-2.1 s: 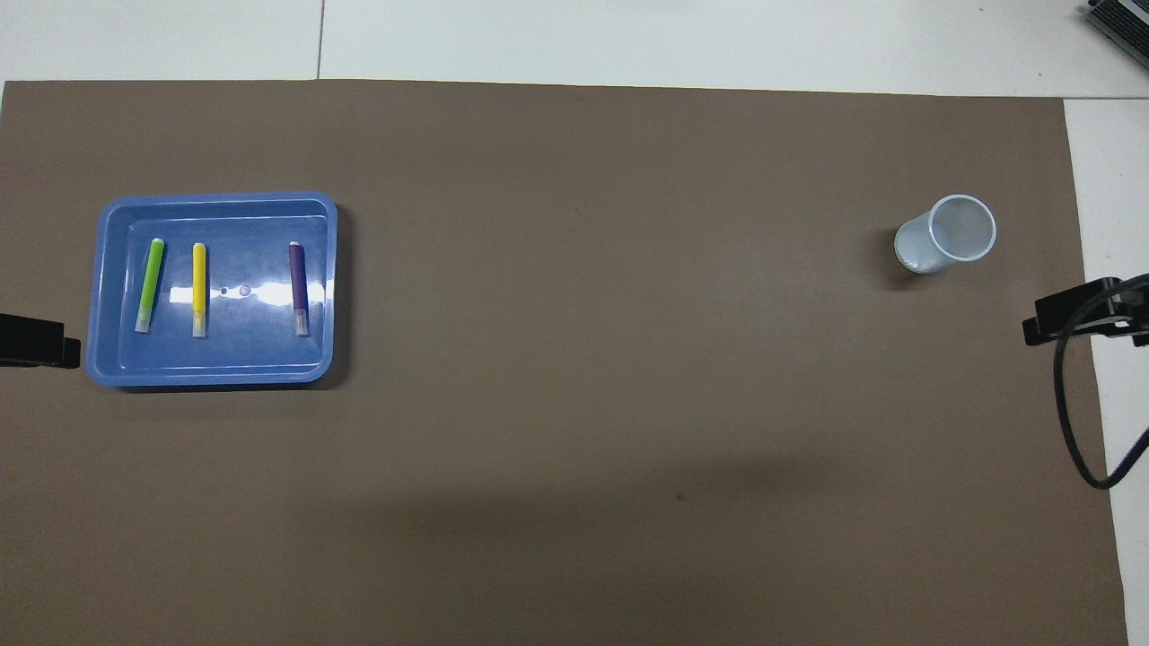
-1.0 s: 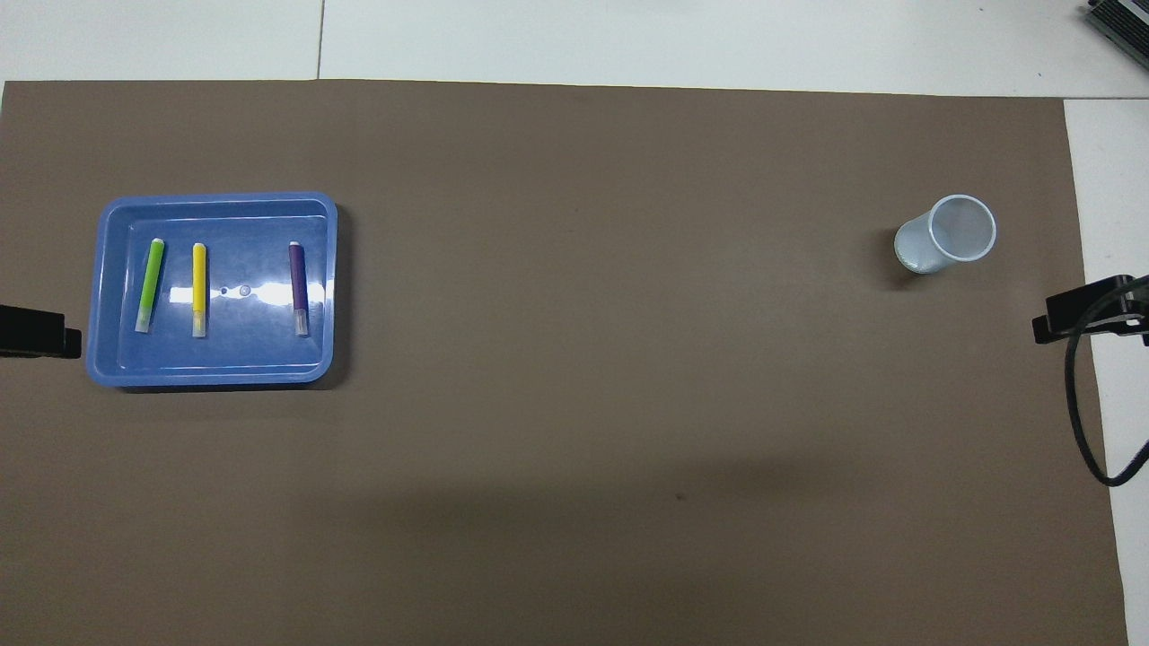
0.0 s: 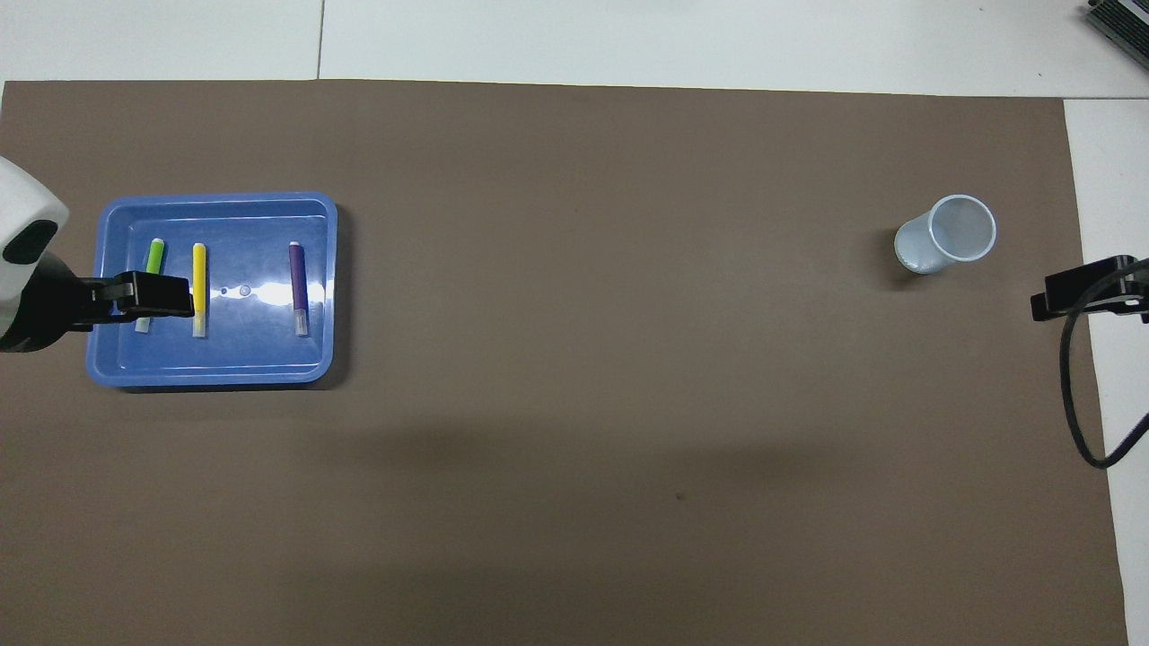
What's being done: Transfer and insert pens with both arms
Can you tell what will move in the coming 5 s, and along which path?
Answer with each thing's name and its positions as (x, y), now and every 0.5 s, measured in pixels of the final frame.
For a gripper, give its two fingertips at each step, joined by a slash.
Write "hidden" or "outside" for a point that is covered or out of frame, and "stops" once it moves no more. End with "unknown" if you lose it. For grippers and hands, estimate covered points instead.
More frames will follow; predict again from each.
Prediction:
robot's left gripper: (183, 302)/(87, 317) (220, 298)/(134, 311) (260, 278)/(183, 289) (273, 269)/(199, 277) (290, 266)/(222, 274) (296, 290)/(231, 298) (311, 307)/(248, 317) (314, 313)/(254, 322) (317, 315)/(263, 323) (318, 320)/(268, 327) (316, 321)/(278, 326)

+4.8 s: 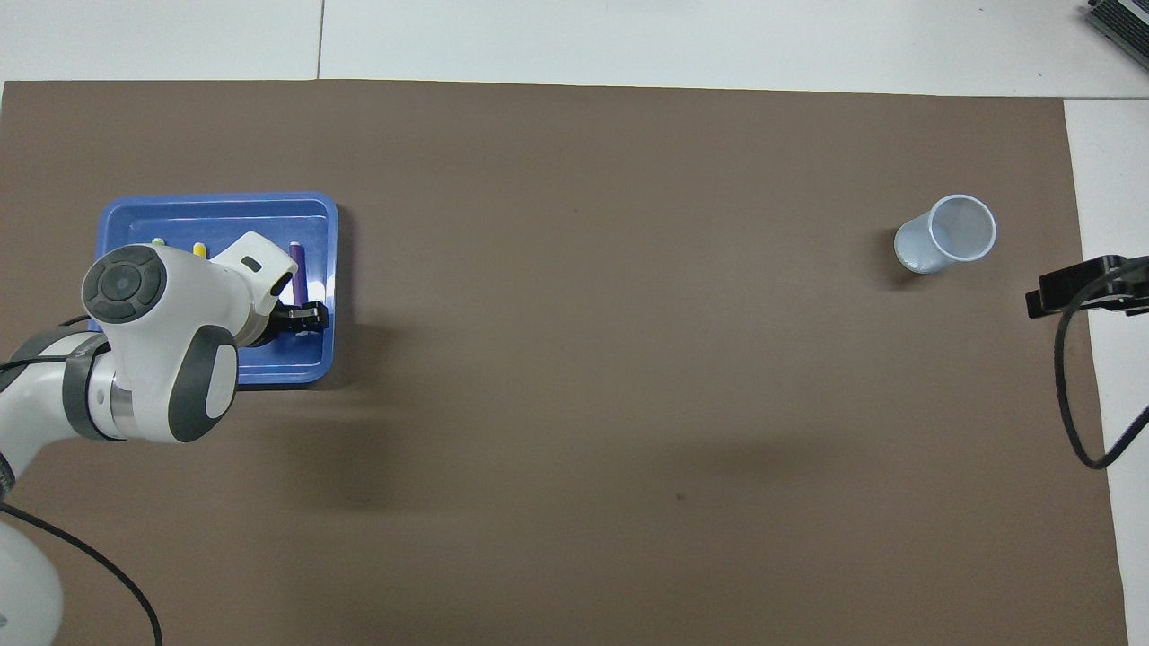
purple pen: (298, 289) (298, 289) (296, 287) (286, 282) (262, 271) (254, 265) (262, 267) (301, 294) (353, 308) (421, 312) (487, 317)
robot's left gripper: (316, 321)/(274, 327) (313, 321)/(286, 324) (305, 321)/(294, 323) (298, 315)/(287, 316) (271, 309)/(259, 311) (257, 309)/(243, 310) (265, 318)/(251, 319) (301, 354)/(285, 354) (354, 365)/(339, 365) (405, 366)/(391, 360) (456, 365)/(443, 356)
robot's right gripper: (1131, 302)/(1038, 304) (1129, 303)/(1038, 305) (1128, 304)/(1038, 306) (1127, 305)/(1038, 306) (1126, 305)/(1037, 306) (1091, 318)/(1009, 302) (1025, 320)/(962, 275) (1005, 285)/(940, 268) (976, 255)/(922, 291) (915, 229)/(892, 300) (866, 235)/(883, 310)

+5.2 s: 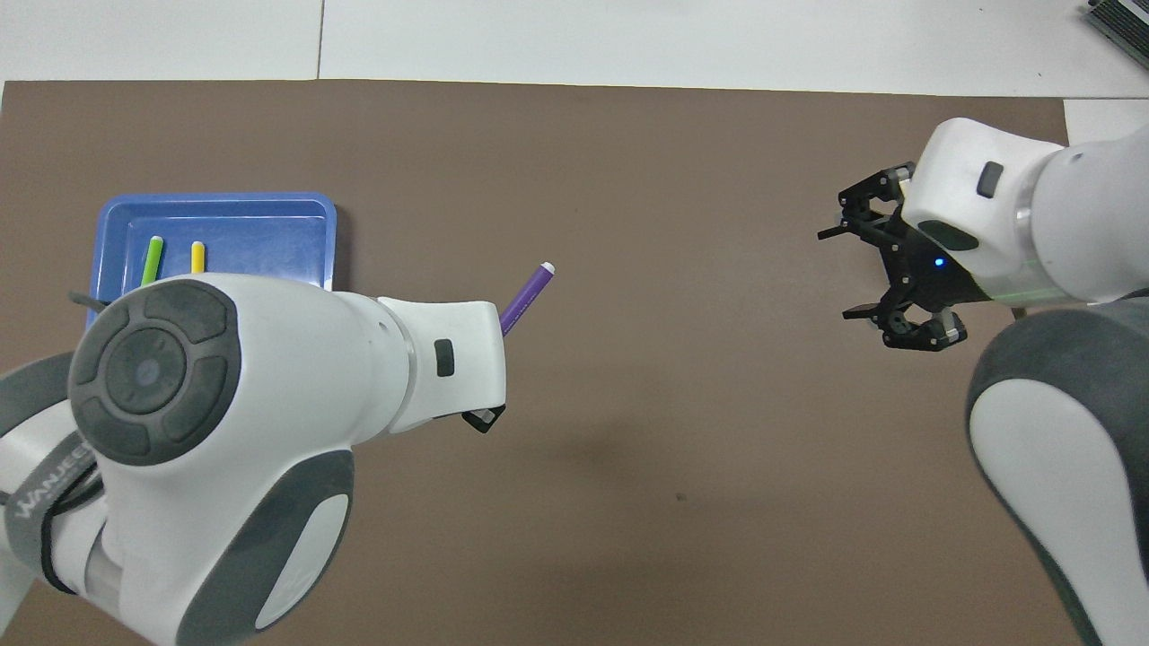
purple pen: (508, 319) (551, 334) (600, 357) (618, 359) (627, 360) (632, 357) (632, 355) (634, 354) (634, 353) (632, 350) (638, 341)
robot's left gripper: (476, 368)/(464, 357) (517, 380)/(505, 368) (564, 403)/(552, 390) (583, 406)/(571, 394) (593, 406)/(581, 394) (596, 402)/(584, 390) (598, 399)/(585, 387) (595, 397)/(583, 385) (595, 396)/(583, 384) (596, 396)/(582, 382) (616, 417)/(556, 359)
robot's right gripper: (830, 234)/(854, 307) (736, 239)/(769, 302) (705, 242)/(735, 298) (678, 269)/(705, 323) (667, 281)/(693, 332) (667, 284)/(689, 329) (648, 307)/(664, 337) (657, 310)/(669, 331) (659, 312)/(670, 330) (661, 311)/(672, 330) (670, 306)/(679, 323)

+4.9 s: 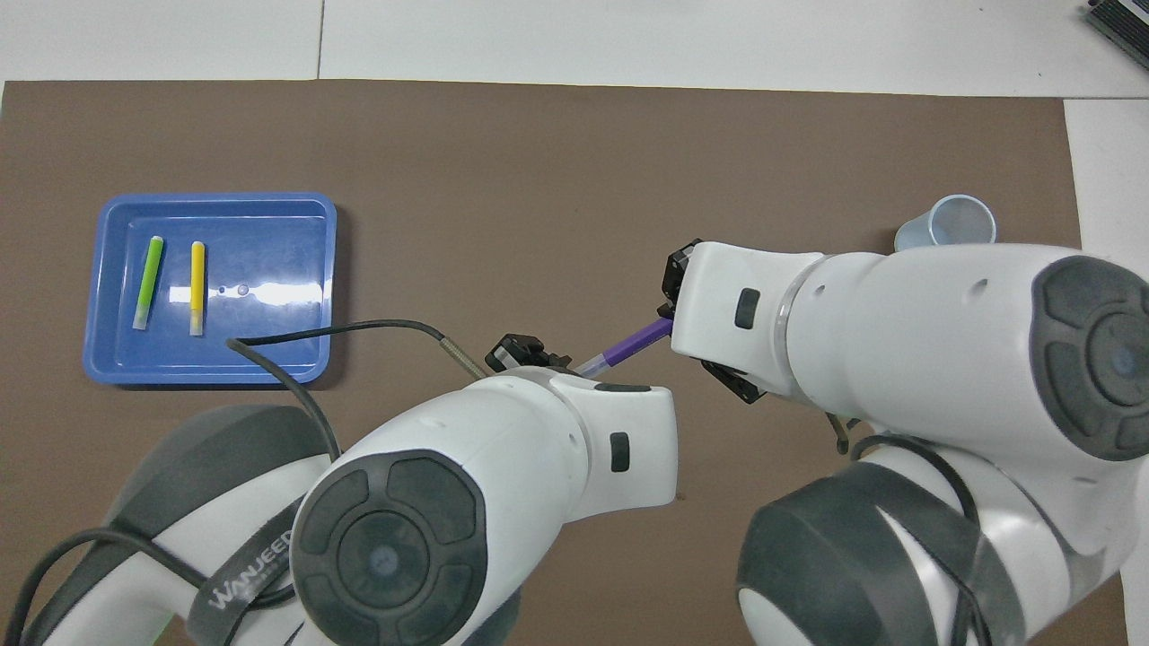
purple pen: (630, 346) (676, 320) (874, 266) (990, 271) (992, 280) (1038, 261) (1033, 231) (1021, 220) (997, 219) (981, 219) (965, 231)
robot's left gripper: (612, 412)/(563, 364) (599, 408)/(526, 344) (491, 356)/(412, 307) (332, 302)/(244, 276) (176, 280)/(83, 276) (126, 297)/(34, 302) (113, 298)/(23, 307) (138, 282)/(57, 289) (167, 272)/(94, 279) (190, 262)/(122, 263) (210, 255)/(144, 255)
robot's right gripper: (669, 307)/(678, 324) (707, 287)/(715, 305) (905, 245)/(908, 263) (1044, 254)/(1044, 272) (1031, 272)/(1030, 289) (1098, 250)/(1096, 267) (1089, 213)/(1089, 230) (1078, 201)/(1078, 216) (1055, 203)/(1055, 218) (1042, 201)/(1041, 216) (1042, 189)/(1040, 229)

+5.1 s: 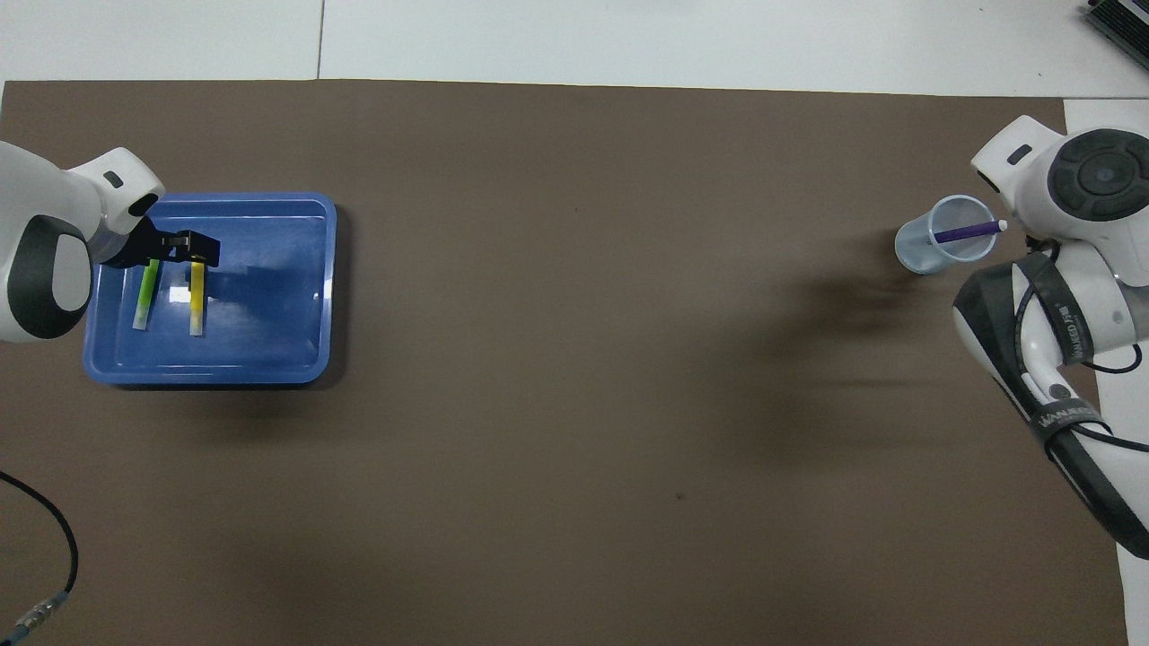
yellow pen: (198, 289) (198, 289) (198, 289) (198, 289) (199, 289) (197, 289) (180, 284) (145, 276) (184, 278) (256, 270) (342, 259)
robot's left gripper: (210, 256)/(145, 256) (218, 253)/(157, 252) (219, 254)/(168, 254) (218, 260)/(175, 259) (210, 260)/(191, 260) (205, 260)/(193, 259) (187, 253)/(175, 253) (147, 243)/(134, 245) (169, 242)/(156, 248) (241, 238)/(231, 248) (314, 235)/(309, 249)
robot's right gripper: (1045, 184)/(1041, 233) (1084, 179)/(1070, 244) (1110, 184)/(1074, 261) (1048, 183)/(999, 250) (945, 198)/(882, 256) (919, 221)/(848, 264) (884, 233)/(807, 269) (859, 244)/(778, 273) (858, 245)/(778, 274) (843, 237)/(764, 266) (830, 240)/(756, 269)

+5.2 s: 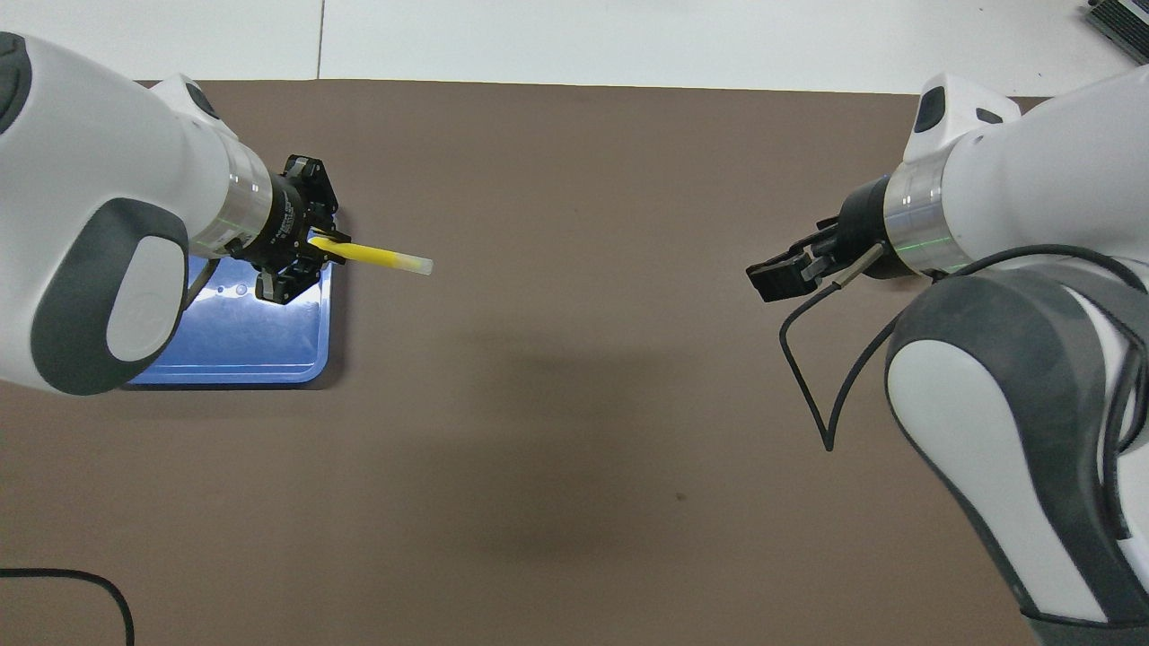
yellow pen: (370, 255) (499, 260) (588, 273) (610, 274) (622, 278) stops
robot's left gripper: (340, 238)/(336, 254) (466, 255)/(467, 271) (542, 268)/(544, 285) (561, 266)/(564, 283) (570, 273)/(572, 290) (574, 276)/(577, 292) (577, 276)/(579, 293) (576, 274)/(578, 290) (576, 273)/(579, 290) (577, 273)/(579, 292) (574, 250)/(584, 319)
robot's right gripper: (821, 231)/(756, 274) (761, 210)/(725, 280) (690, 230)/(676, 297) (684, 236)/(680, 294) (691, 258)/(689, 310) (704, 252)/(702, 302) (672, 245)/(671, 294) (666, 252)/(666, 283) (665, 265)/(665, 283) stops

